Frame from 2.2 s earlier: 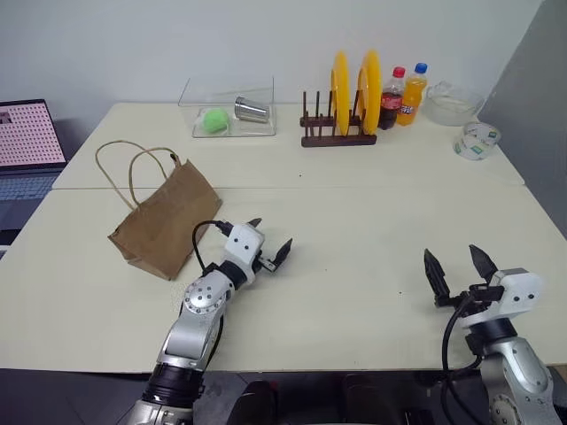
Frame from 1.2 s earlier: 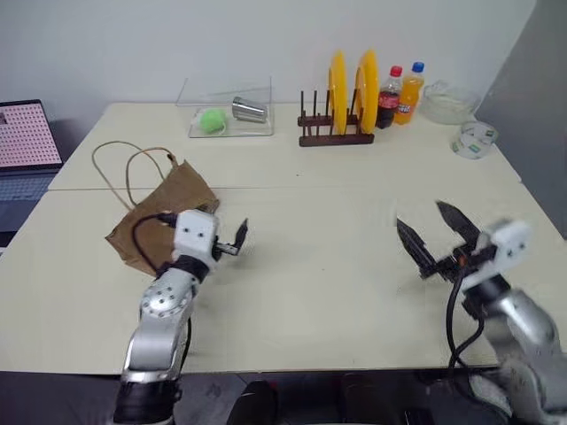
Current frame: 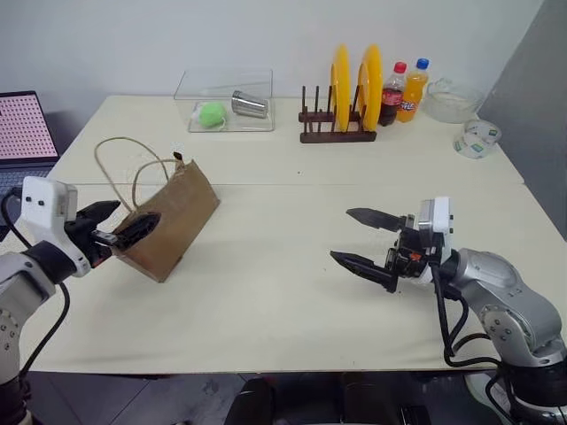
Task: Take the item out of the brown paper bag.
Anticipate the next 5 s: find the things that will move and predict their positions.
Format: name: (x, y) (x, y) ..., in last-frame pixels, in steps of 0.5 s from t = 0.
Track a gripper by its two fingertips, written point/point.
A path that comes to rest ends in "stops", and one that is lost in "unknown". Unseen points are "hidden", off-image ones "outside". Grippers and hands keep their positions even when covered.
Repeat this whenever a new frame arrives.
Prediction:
brown paper bag: (165, 219) (161, 218) (160, 217) (162, 211) (176, 183) (179, 195) (181, 206) (177, 213) stops
left gripper: (120, 203)/(160, 215) (99, 191)/(138, 202) (120, 189)/(153, 199) (143, 182)/(159, 189) (191, 136)/(194, 140) (194, 144)/(197, 148) (197, 151)/(200, 155) (178, 167)/(189, 181) (155, 169)/(173, 186) (150, 176)/(166, 188) (159, 190)/(167, 197)
right gripper: (330, 252)/(346, 212) (326, 252)/(340, 209) (321, 253)/(334, 207) (315, 259)/(329, 210) (321, 266)/(340, 218) (318, 268)/(340, 221) (315, 271)/(339, 224) (305, 270)/(323, 220) (298, 268)/(313, 217) (296, 269)/(310, 218) (294, 272)/(307, 220)

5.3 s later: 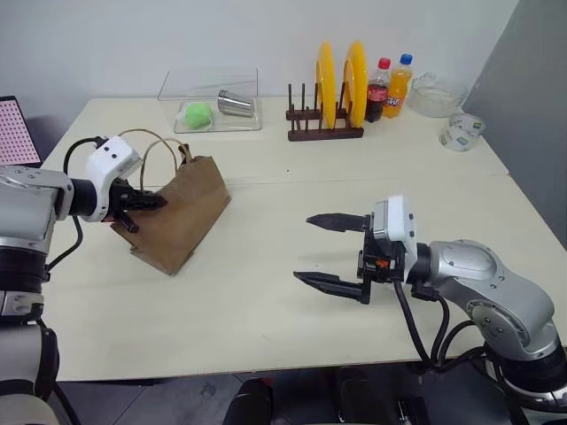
brown paper bag: (174, 214) (204, 177) (299, 189) (339, 198) (340, 198) (339, 197) (341, 198) (341, 200) (349, 210) (359, 246) (361, 251)
left gripper: (164, 198)/(167, 202) (195, 157)/(198, 160) (290, 165)/(292, 169) (334, 173)/(336, 182) (330, 156)/(330, 182) (285, 159)/(292, 189) (270, 207)/(286, 236) (286, 230)/(302, 264) (283, 232)/(296, 268) (293, 224)/(299, 271) (331, 259)/(316, 307)
right gripper: (293, 274)/(306, 220) (310, 275)/(330, 229) (321, 266)/(356, 231) (338, 262)/(378, 236) (336, 261)/(377, 234) (347, 256)/(382, 225) (397, 204)/(420, 183) (404, 153)/(410, 148) (374, 200)/(380, 194) (369, 219)/(372, 203) (386, 321)/(401, 283)

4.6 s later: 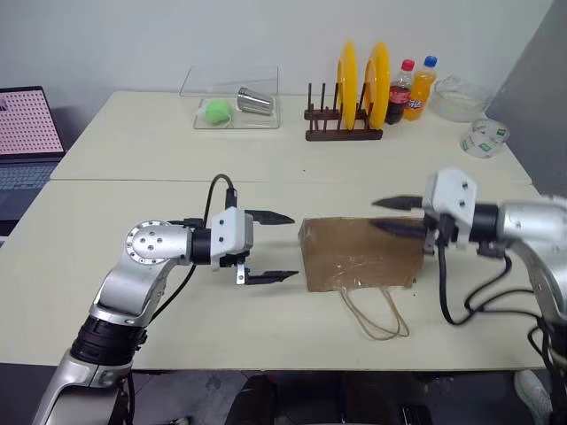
brown paper bag: (361, 254) (361, 251) (361, 251) (361, 251) (361, 251) (361, 251) (361, 250) (361, 248) (361, 240) (369, 227) (375, 216)
left gripper: (295, 221)/(299, 272) (340, 268)/(320, 315) (376, 295)/(350, 337) (381, 303)/(367, 327) (378, 311)/(375, 316) (378, 310)/(369, 320) (379, 307)/(368, 319) (384, 295)/(380, 299) (383, 259)/(380, 264) (393, 217)/(391, 221) (402, 166)/(401, 170)
right gripper: (369, 221)/(371, 204) (390, 346)/(408, 303) (406, 398)/(426, 349) (405, 378)/(432, 333) (406, 357)/(438, 317) (404, 356)/(437, 319) (398, 355)/(432, 319) (374, 352)/(406, 318) (364, 328)/(396, 298) (366, 319)/(381, 304) (370, 315)/(374, 312)

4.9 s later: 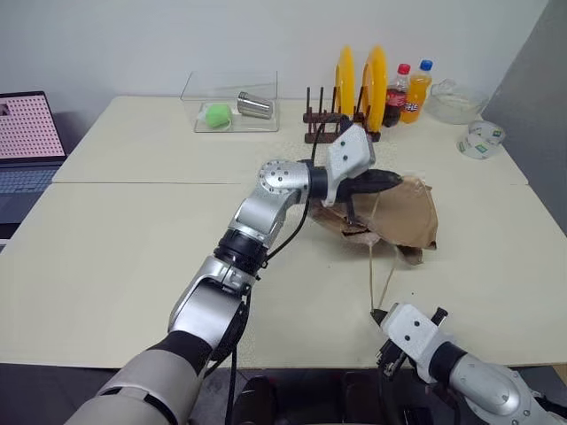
brown paper bag: (376, 216) (371, 215) (368, 224) (367, 228) (367, 227) (367, 227) (361, 218) (357, 204) (352, 201) (349, 200) (347, 198)
white jar with blue label: hidden (369, 222) (368, 226) (367, 228) (366, 228) (365, 229) (356, 223) (361, 185) (408, 164) (441, 211) (422, 233)
left gripper: (402, 178)/(401, 182) (401, 118)/(400, 123) (401, 151)/(400, 155) (398, 160)/(398, 164) (394, 151)/(394, 154) (390, 138)/(390, 142) (380, 133)/(380, 137) (363, 127)/(362, 132) (352, 127)/(351, 131) (345, 122)/(344, 126) (346, 120)/(346, 123)
right gripper: (370, 313)/(374, 310) (371, 322)/(375, 318) (374, 322)/(386, 306) (376, 275)/(391, 254) (367, 252)/(384, 226) (361, 251)/(363, 218) (357, 239)/(360, 209) (362, 206)/(378, 166) (402, 191)/(425, 144) (443, 231)/(452, 194) (428, 254)/(431, 215)

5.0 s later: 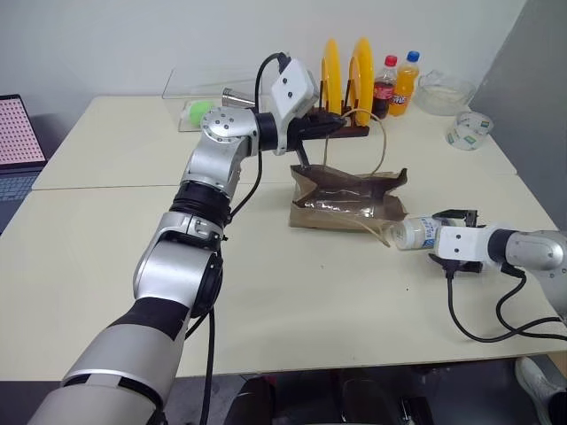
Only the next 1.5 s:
left gripper: (346, 120)/(346, 123) (317, 111)/(323, 121) (279, 101)/(294, 119) (247, 124)/(268, 143)
right gripper: (428, 254)/(431, 215) (415, 248)/(435, 217) (392, 236)/(434, 215) (388, 236)/(438, 220)

